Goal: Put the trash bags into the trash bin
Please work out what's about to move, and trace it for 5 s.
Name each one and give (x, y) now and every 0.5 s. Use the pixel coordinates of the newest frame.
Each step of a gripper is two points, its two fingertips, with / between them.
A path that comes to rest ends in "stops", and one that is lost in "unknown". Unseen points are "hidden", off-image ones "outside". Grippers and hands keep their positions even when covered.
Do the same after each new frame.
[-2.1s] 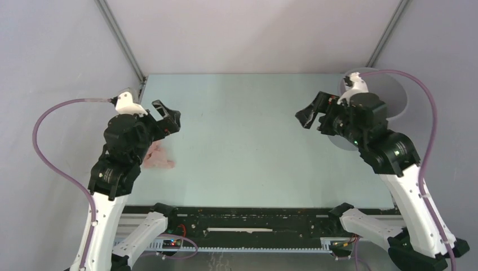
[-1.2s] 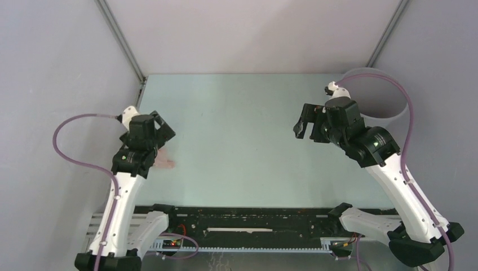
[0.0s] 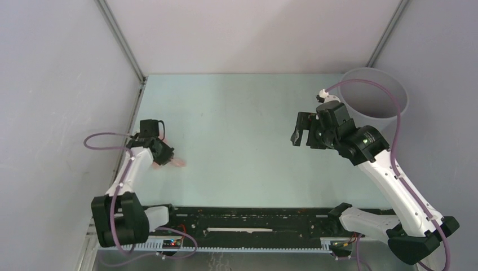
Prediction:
pink plastic trash bag: (164, 155) (211, 141) (244, 136) (256, 136) (255, 138) (272, 152) (275, 160) (273, 162) (261, 148) (261, 150) (262, 156)
robot's left gripper: (170, 159)/(171, 158) (216, 135)/(216, 135) (245, 127)/(245, 127) (258, 130)/(258, 130) (262, 125)/(262, 124) (241, 127)/(254, 119) (243, 154)/(258, 145) (258, 171)/(263, 170) (225, 127)/(225, 127) (206, 114)/(206, 114) (227, 139)/(238, 131)
robot's right gripper: (293, 138)/(316, 140) (284, 145)/(306, 145) (265, 156)/(281, 152) (266, 147)/(281, 143) (266, 144)/(266, 144) (277, 137)/(277, 137) (279, 152)/(279, 152) (283, 158)/(283, 158) (303, 159)/(303, 159) (308, 153)/(308, 153) (303, 157)/(303, 157)

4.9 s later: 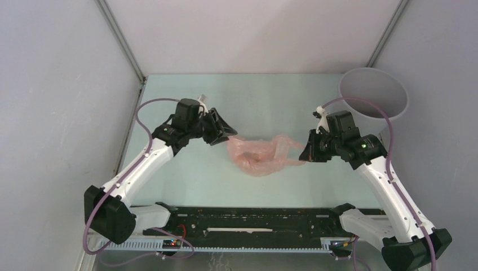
pink plastic trash bag: (261, 155) (263, 160) (264, 165) (265, 169) (264, 145) (276, 141) (276, 141) (275, 137) (266, 124) (254, 108) (255, 92)
robot's left gripper: (230, 137)/(236, 132) (216, 144)/(232, 141) (220, 157)/(236, 158) (233, 173)/(250, 175) (246, 141)/(252, 140) (229, 146)/(245, 150) (238, 125)/(250, 140) (250, 133)/(257, 143) (241, 134)/(241, 134) (209, 67)/(209, 67) (230, 134)/(230, 134)
robot's right gripper: (301, 158)/(301, 158) (311, 159)/(311, 159) (310, 158)/(310, 158) (308, 157)/(308, 157) (307, 155)/(307, 155) (308, 155)/(308, 155) (309, 156)/(309, 156) (308, 157)/(308, 157) (306, 155)/(306, 155) (304, 104)/(304, 104) (286, 141)/(286, 141)

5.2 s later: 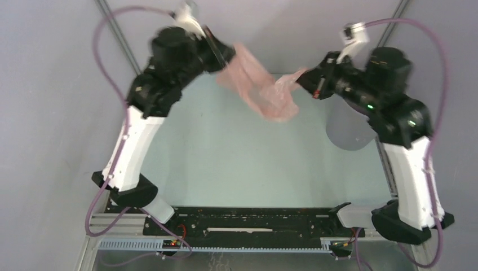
pink plastic trash bag: (259, 86) (252, 140) (261, 59) (250, 144) (271, 136) (268, 141) (273, 137) (278, 133) (280, 130) stops
robot's left gripper: (236, 50)/(236, 50) (225, 155)/(225, 155) (230, 43)/(230, 43) (226, 161)/(226, 161) (248, 126)/(249, 126) (217, 134)/(233, 132) (227, 163)/(236, 159) (236, 163)/(245, 167) (230, 163)/(242, 172) (237, 161)/(247, 162) (238, 150)/(246, 144)
robot's right gripper: (295, 78)/(295, 78) (285, 165)/(285, 165) (303, 81)/(303, 81) (290, 161)/(290, 161) (297, 139)/(297, 139) (303, 133)/(303, 133) (304, 120)/(304, 120) (307, 112)/(307, 112) (308, 105)/(308, 105) stops

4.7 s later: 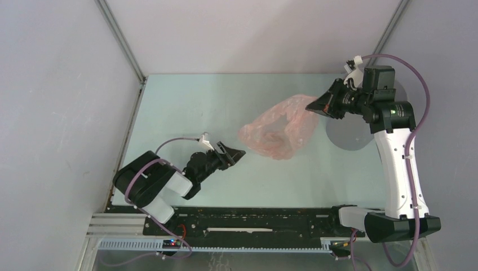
pink plastic trash bag: (281, 129) (282, 129) (281, 129) (259, 113) (235, 87) (238, 111) (242, 80) (235, 117) (234, 150) (247, 155) (245, 158)
robot's left gripper: (236, 155)/(244, 151) (244, 145)/(250, 139) (249, 136)/(252, 133) (229, 130)/(229, 130) (176, 38)/(176, 38) (197, 183)/(197, 183) (191, 47)/(191, 47) (211, 181)/(211, 181) (209, 123)/(209, 123) (241, 135)/(241, 135) (246, 134)/(246, 134)
robot's right gripper: (308, 107)/(308, 107) (309, 109)/(309, 109) (307, 114)/(307, 114) (306, 134)/(306, 134) (284, 53)/(284, 53) (273, 160)/(273, 160) (297, 62)/(297, 62) (268, 159)/(268, 159) (265, 123)/(265, 123) (254, 141)/(254, 141) (247, 133)/(247, 133)

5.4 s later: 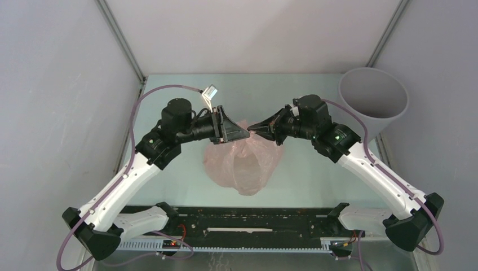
pink plastic trash bag: (243, 159) (242, 158) (234, 155) (225, 151) (221, 151) (211, 152) (211, 150) (205, 143) (195, 132) (188, 120) (198, 115)
gray trash bin: (367, 108) (367, 108) (367, 108) (367, 108) (367, 108) (367, 108) (358, 104) (319, 117) (284, 131) (273, 137) (273, 137)
robot's left gripper: (245, 135)/(250, 134) (248, 135)/(253, 135) (246, 141)/(246, 141) (224, 131)/(224, 131) (220, 132)/(220, 132) (214, 129)/(214, 129) (214, 126)/(214, 126) (208, 117)/(208, 117) (194, 105)/(194, 105) (187, 88)/(187, 88) (208, 77)/(208, 77)
robot's right gripper: (249, 129)/(249, 129) (246, 130)/(246, 130) (249, 125)/(255, 137) (309, 114)/(319, 129) (370, 117)/(380, 137) (373, 113)/(380, 128) (368, 117)/(370, 123) (347, 126)/(348, 127) (310, 137)/(311, 138) (300, 125)/(323, 130) (239, 106)/(258, 98)

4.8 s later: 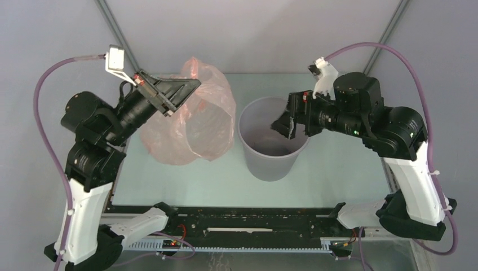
pink plastic trash bag: (189, 115) (206, 117) (197, 125) (188, 130) (192, 117) (229, 97) (277, 104) (284, 113) (283, 121) (281, 126) (285, 124)
robot's left gripper: (201, 79)/(201, 79) (208, 81)/(208, 81) (207, 84)/(207, 84) (206, 84)/(207, 83) (173, 100)/(184, 110) (164, 106)/(180, 117) (199, 88)/(213, 94) (224, 110)/(241, 111) (266, 128)/(284, 129) (263, 125)/(284, 128) (250, 116)/(266, 117)
robot's right gripper: (272, 124)/(294, 118) (209, 91)/(229, 84) (179, 121)/(200, 106) (183, 110)/(183, 110) (199, 90)/(199, 90) (259, 53)/(259, 53) (306, 104)/(306, 104) (322, 100)/(322, 100) (315, 118)/(315, 118) (304, 114)/(304, 114) (302, 104)/(302, 104)

